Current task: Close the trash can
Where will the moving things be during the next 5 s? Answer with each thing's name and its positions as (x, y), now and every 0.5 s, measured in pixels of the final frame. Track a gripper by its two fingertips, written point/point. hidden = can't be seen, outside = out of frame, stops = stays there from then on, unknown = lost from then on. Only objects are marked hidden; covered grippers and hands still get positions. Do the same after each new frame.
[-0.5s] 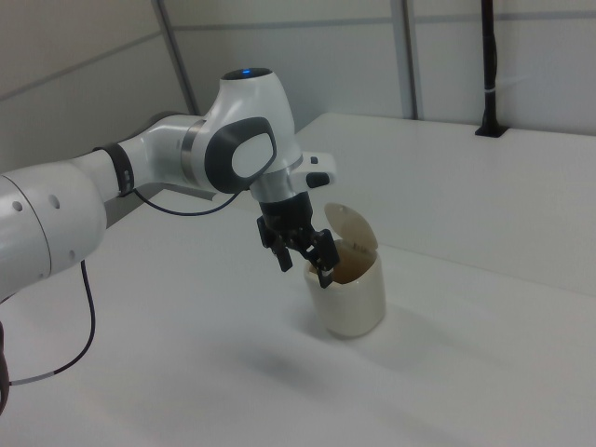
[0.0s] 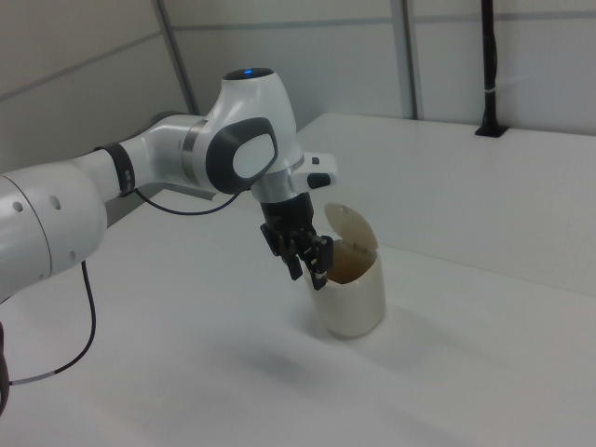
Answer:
white trash can lid: (351, 227) (351, 227) (351, 227) (347, 237) (343, 250) (342, 255) (343, 259) (342, 258) (341, 253) (343, 243) (348, 230)
gripper: (322, 287)/(299, 278) (311, 254)/(309, 253) (343, 183)/(342, 183) (352, 198)/(352, 198) (340, 247)/(340, 247) (339, 281)/(339, 281) (339, 282)/(338, 282) (327, 278)/(327, 278) (338, 277)/(325, 271) (340, 254)/(308, 237) (322, 252)/(286, 233)

